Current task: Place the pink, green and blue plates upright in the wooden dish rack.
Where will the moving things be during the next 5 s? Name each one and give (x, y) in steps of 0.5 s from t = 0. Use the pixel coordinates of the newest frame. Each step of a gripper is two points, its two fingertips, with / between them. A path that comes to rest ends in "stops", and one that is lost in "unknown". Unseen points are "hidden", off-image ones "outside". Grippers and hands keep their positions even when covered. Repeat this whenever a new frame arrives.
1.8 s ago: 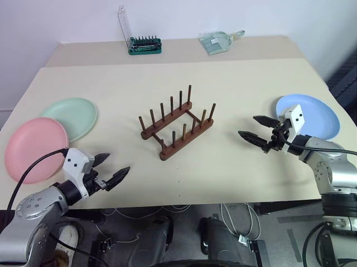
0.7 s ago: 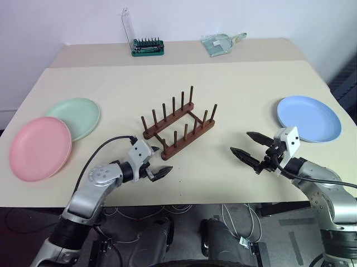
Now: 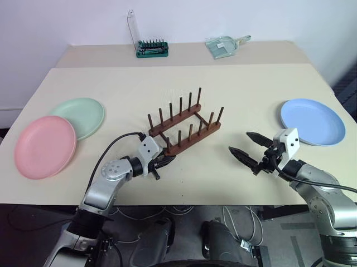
wooden dish rack: (185, 123) (201, 129) (200, 130) (201, 128) (199, 123) (196, 116) (196, 112) (201, 112) stops
pink plate: (45, 147) (44, 147) (38, 152) (39, 152) (37, 153) (33, 156) (34, 155) (40, 150) (43, 147) (48, 147) (43, 123)
green plate: (76, 120) (75, 120) (69, 123) (70, 123) (67, 124) (64, 125) (65, 124) (71, 121) (72, 119) (69, 117) (72, 119)
blue plate: (312, 122) (312, 122) (306, 119) (304, 119) (303, 118) (302, 117) (303, 118) (308, 122) stops
left gripper: (169, 150)/(176, 156) (178, 145)/(182, 161) (165, 161)/(167, 168) (176, 157)/(178, 161) (171, 152)/(174, 157) (159, 149)/(165, 155) (101, 143)/(118, 145) (15, 152)/(35, 149) (6, 171)/(11, 169) (17, 169)/(21, 166) (9, 143)/(12, 140)
right gripper: (245, 132)/(228, 146) (246, 138)/(229, 152) (246, 151)/(240, 157) (232, 149)/(229, 152) (226, 146)/(224, 148) (224, 143)/(222, 146) (217, 140)/(217, 143) (207, 139)/(206, 142) (203, 142)/(202, 145) (203, 142)/(202, 145) (204, 138)/(203, 141)

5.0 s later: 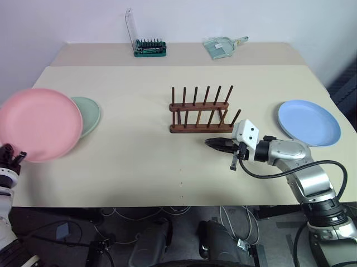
wooden dish rack: (202, 112) (200, 112) (198, 111) (195, 110) (194, 110) (193, 110) stops
pink plate: (40, 125) (94, 87) (148, 49) (158, 50) (165, 49) (206, 44) (227, 55) (229, 74) (224, 88) (220, 88) (221, 88)
green plate: (72, 119) (67, 120) (63, 120) (59, 121) (57, 122) (58, 123) (58, 123) (58, 123) (58, 123) (55, 125) (58, 106)
blue plate: (310, 123) (307, 122) (304, 120) (300, 118) (297, 117) (297, 116) (298, 116) (298, 116) (298, 116) (294, 115) (295, 115)
left gripper: (6, 146)/(9, 144) (53, 97)/(58, 94) (101, 48)/(107, 44) (98, 38)/(117, 31) (69, 21)/(105, 6) (117, 92)/(141, 99) (150, 133)/(167, 153) (155, 137)/(171, 158) (156, 137)/(172, 156) (83, 99)/(110, 99) (61, 92)/(80, 90)
right gripper: (205, 140)/(205, 142) (186, 110)/(186, 123) (167, 80)/(167, 104) (163, 86)/(164, 101) (164, 88)/(167, 95) (205, 60)/(208, 66) (227, 53)/(229, 58) (231, 62)/(233, 67) (233, 63)/(234, 69) (226, 31)/(206, 62) (206, 48)/(189, 80)

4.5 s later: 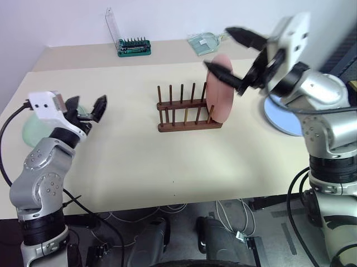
green plate: (55, 125) (58, 105) (61, 84) (76, 46) (130, 47) (160, 48) (161, 35) (174, 16) (183, 53) (189, 77) (192, 88)
left gripper: (78, 96)/(105, 95) (60, 92)/(79, 90) (41, 87)/(52, 85) (32, 58)/(38, 55) (82, 48)/(88, 44) (110, 41)/(118, 38) (66, 47)/(89, 43) (52, 87)/(86, 91) (116, 122)/(139, 137) (143, 136)/(161, 155) (143, 136)/(162, 154)
right gripper: (225, 29)/(204, 61) (205, 49)/(188, 82) (184, 69)/(173, 102) (166, 82)/(161, 115) (160, 80)/(158, 109) (155, 83)/(157, 102) (155, 74)/(154, 80) (170, 33)/(157, 38) (179, 43)/(177, 48) (186, 55)/(188, 60) (189, 60)/(191, 65)

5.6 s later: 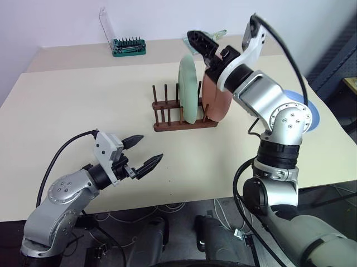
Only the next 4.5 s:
green plate: (188, 89) (191, 88) (194, 88) (195, 89) (193, 88) (193, 89) (190, 88) stops
blue plate: (289, 111) (293, 111) (297, 112) (302, 104) (299, 64) (218, 41) (166, 45) (162, 72) (163, 85) (162, 90)
left gripper: (144, 136)/(163, 154) (159, 136)/(175, 157) (170, 138)/(186, 161) (172, 139)/(187, 162) (169, 138)/(185, 161) (153, 138)/(170, 158) (140, 137)/(158, 155) stops
right gripper: (189, 32)/(188, 38) (244, 86)/(235, 98) (280, 121)/(264, 134) (287, 108)/(282, 113) (282, 70)/(278, 74) (214, 26)/(212, 30) (170, 19)/(169, 23) (162, 48)/(162, 52) (162, 57)/(163, 61) (159, 38)/(158, 42)

